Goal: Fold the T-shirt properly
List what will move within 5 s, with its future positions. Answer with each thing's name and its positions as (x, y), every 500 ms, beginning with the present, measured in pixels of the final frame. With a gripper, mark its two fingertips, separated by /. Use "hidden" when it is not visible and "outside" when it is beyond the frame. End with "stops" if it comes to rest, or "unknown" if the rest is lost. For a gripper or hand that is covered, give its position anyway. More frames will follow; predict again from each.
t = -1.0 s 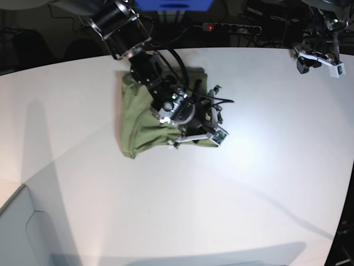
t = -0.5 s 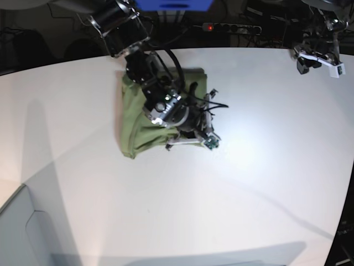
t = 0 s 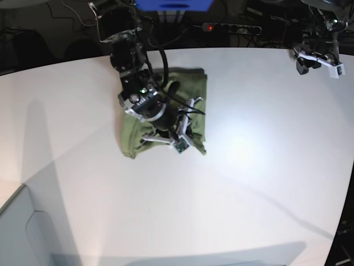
robot's left gripper: (321, 66)/(309, 72) (321, 65)/(310, 70) (322, 67)/(310, 72) (322, 67)/(310, 73) (322, 67)/(311, 73) (323, 68)/(312, 73) (323, 68)/(312, 73) (323, 68)/(312, 73) (339, 67)/(327, 73) (318, 22)/(318, 22) (261, 5)/(261, 5)
robot's right gripper: (185, 143)/(185, 144) (196, 148)/(196, 149) (188, 147)/(187, 148) (188, 151)/(187, 152) (215, 152)/(211, 155) (218, 155)/(217, 155) (196, 155)/(195, 156) (164, 181)/(163, 181) (75, 126)/(74, 126) (62, 39)/(61, 39) (101, 13)/(100, 13)

